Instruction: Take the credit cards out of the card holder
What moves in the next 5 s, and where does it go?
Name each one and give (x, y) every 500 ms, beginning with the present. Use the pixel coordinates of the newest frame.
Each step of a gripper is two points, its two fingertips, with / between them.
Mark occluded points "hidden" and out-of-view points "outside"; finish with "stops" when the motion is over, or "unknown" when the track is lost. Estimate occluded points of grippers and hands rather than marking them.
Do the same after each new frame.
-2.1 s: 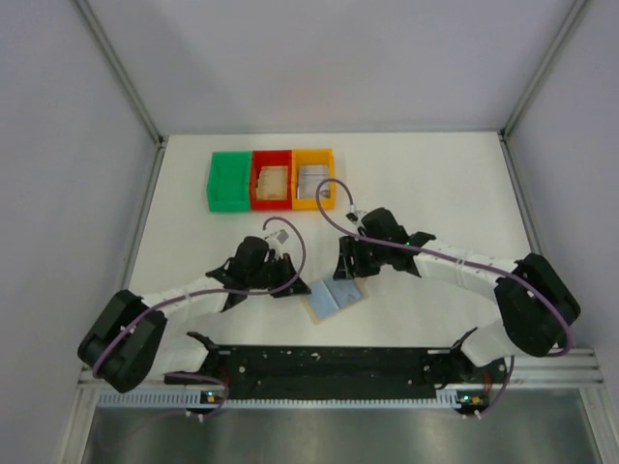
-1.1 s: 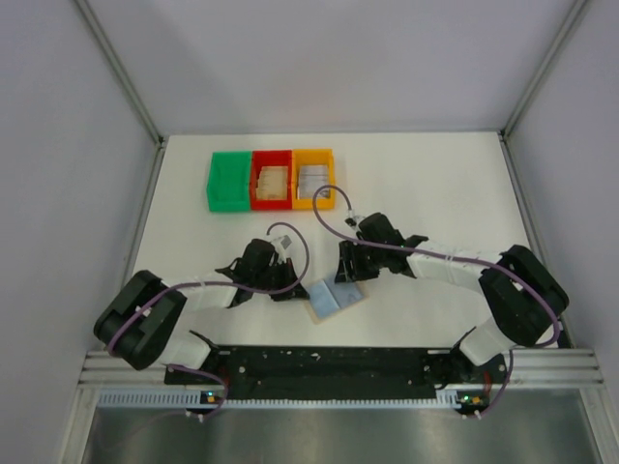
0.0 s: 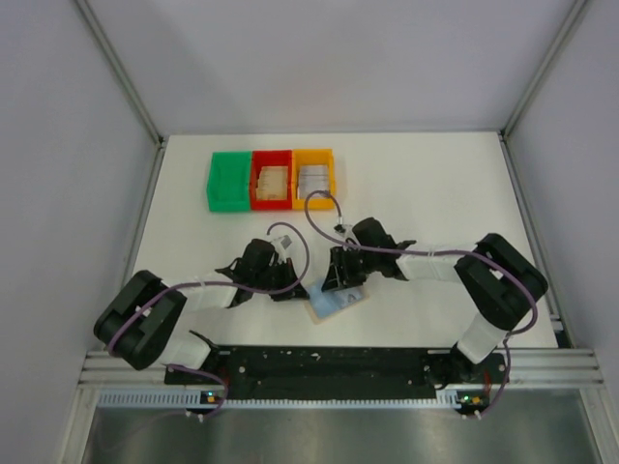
robot's left gripper: (309, 297)/(309, 297) (308, 296)/(308, 296) (307, 296)/(307, 296) (299, 281)/(304, 280) (316, 296)/(327, 294) (312, 284)/(322, 281) (317, 280)/(325, 277) (322, 283)/(327, 281) (322, 288)/(327, 286) (326, 290)/(330, 287) (327, 292)/(327, 292)
robot's right gripper: (323, 289)/(331, 289) (314, 303)/(317, 303) (324, 272)/(334, 270) (341, 283)/(349, 281) (349, 287)/(356, 286) (346, 291)/(352, 291) (346, 282)/(351, 282) (345, 282)/(348, 282) (343, 282)/(345, 282) stops

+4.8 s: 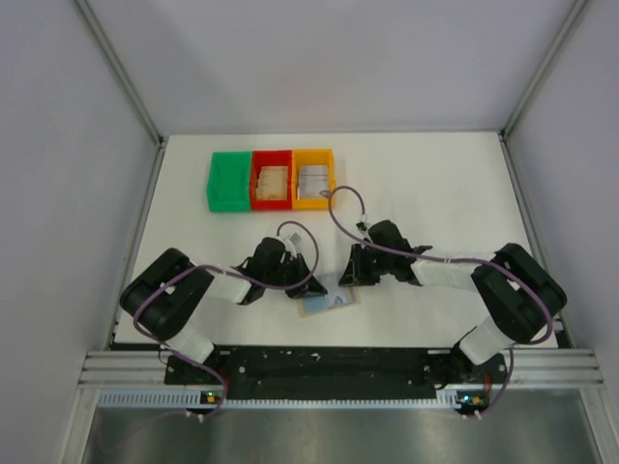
card holder with blue sleeves: (327, 295) (326, 293) (326, 289) (324, 287) (342, 287) (356, 288) (362, 287) stops
silver credit card: (338, 290) (336, 288) (337, 284) (336, 283) (329, 286) (324, 280) (329, 274) (334, 274) (339, 284) (341, 286) (345, 271)
robot's left gripper: (327, 292)/(327, 292) (327, 289)/(327, 289) (329, 285)/(329, 285) (327, 285)/(327, 285) (320, 288)/(320, 288) (317, 283)/(317, 283) (320, 280)/(320, 280) (325, 276)/(325, 276) (330, 283)/(330, 283) (333, 283)/(333, 283) (319, 248)/(327, 261)
robot's right gripper: (340, 283)/(342, 283) (342, 279)/(346, 280) (341, 282)/(344, 283) (340, 281)/(340, 281) (344, 279)/(344, 279) (351, 285)/(354, 285) (367, 258)/(383, 257) (353, 264)/(367, 254) (347, 270)/(352, 260) (344, 274)/(344, 274) (350, 261)/(350, 261)

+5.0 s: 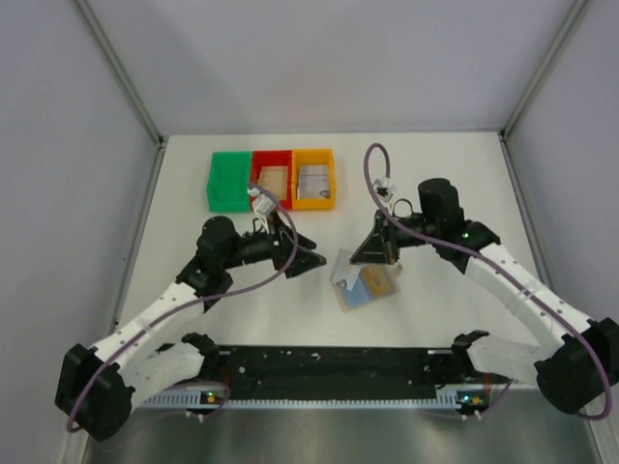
silver credit card: (345, 270) (343, 249) (340, 244) (340, 261) (336, 243) (331, 225) (332, 221) (331, 225) (332, 240) (334, 254) (334, 255)
robot's left gripper: (316, 245)/(325, 258) (315, 227)/(328, 239) (328, 220)/(337, 234) (342, 238)/(343, 244) (337, 237)/(337, 237) (317, 209)/(317, 209) (319, 208)/(319, 208) (318, 211)/(319, 215) (308, 199)/(314, 212) (328, 223)/(329, 236) (333, 240)/(333, 241)
robot's right gripper: (351, 260)/(351, 260) (352, 241)/(352, 241) (348, 236)/(348, 236) (347, 248)/(347, 248) (345, 249)/(348, 237) (343, 242)/(343, 232) (340, 237)/(340, 233) (340, 238)/(340, 238) (346, 252)/(346, 252) (349, 263)/(349, 263) (349, 264)/(349, 264)

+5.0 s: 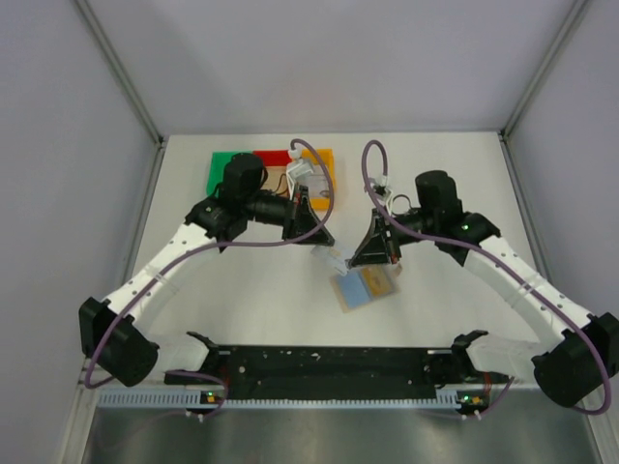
silver credit card: (335, 257) (321, 226) (317, 200) (312, 175) (312, 178) stops
robot's left gripper: (333, 240)/(333, 241) (316, 212)/(316, 212) (309, 176)/(309, 176) (315, 163)/(315, 163) (315, 175)/(315, 175) (311, 180)/(316, 182) (293, 172)/(312, 178) (278, 190)/(303, 195) (267, 250)/(290, 254) (269, 261)/(291, 264) (272, 264)/(293, 266)
robot's right gripper: (349, 264)/(349, 264) (353, 254)/(363, 238) (364, 252)/(381, 237) (364, 250)/(382, 234) (365, 249)/(384, 233) (365, 249)/(384, 233) (365, 249)/(384, 233) (372, 249)/(395, 240) (371, 281)/(396, 277) (361, 283)/(382, 279) (343, 277)/(363, 272)

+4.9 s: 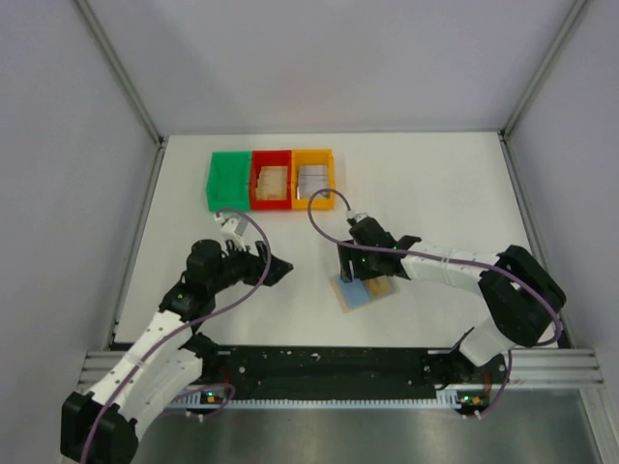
card holder with blue sleeves: (365, 286) (365, 286) (364, 285) (362, 284) (358, 282) (355, 280) (354, 280) (353, 282) (348, 284) stops
gold credit card: (376, 281) (375, 281) (372, 281) (370, 281) (366, 280) (363, 278) (363, 278) (361, 280) (358, 282) stops
robot's left gripper: (271, 263)/(292, 265) (301, 277)/(319, 279) (316, 271)/(334, 273) (320, 270)/(337, 272) (329, 276)/(343, 275) (345, 277)/(359, 270) (353, 275)/(362, 270) (356, 276)/(356, 276) (352, 274)/(352, 274) stops
robot's right gripper: (342, 276)/(363, 272) (364, 271)/(381, 269) (375, 284)/(390, 282) (378, 287)/(387, 286) (375, 290)/(377, 290) (373, 290)/(374, 289) (371, 289)/(373, 289) (371, 291)/(373, 290) (360, 278)/(370, 279) stops

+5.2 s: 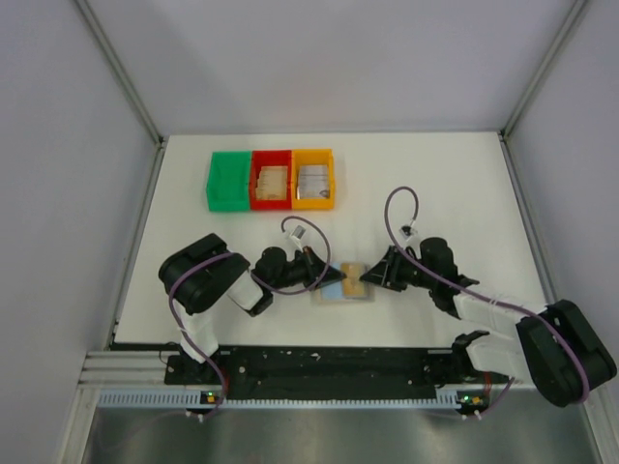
gold credit card: (353, 280) (353, 280) (351, 277) (344, 281) (345, 278) (345, 277) (342, 277) (338, 277) (338, 276) stops
robot's left gripper: (346, 275)/(346, 275) (346, 275)/(346, 275) (345, 272)/(345, 272) (336, 276)/(336, 276) (339, 273)/(339, 273) (338, 272)/(338, 271) (330, 273)/(330, 273) (329, 271)/(329, 271) (329, 269)/(329, 269) (328, 268)/(328, 268) (318, 261)/(321, 256)
robot's right gripper: (361, 277)/(366, 278) (359, 280)/(363, 282) (361, 278)/(361, 278) (364, 277)/(364, 277) (356, 273)/(362, 276) (358, 275)/(358, 275) (360, 273)/(360, 273) (351, 269)/(356, 270) (343, 270)/(352, 274) (339, 268)/(341, 270) (340, 265)/(340, 265)

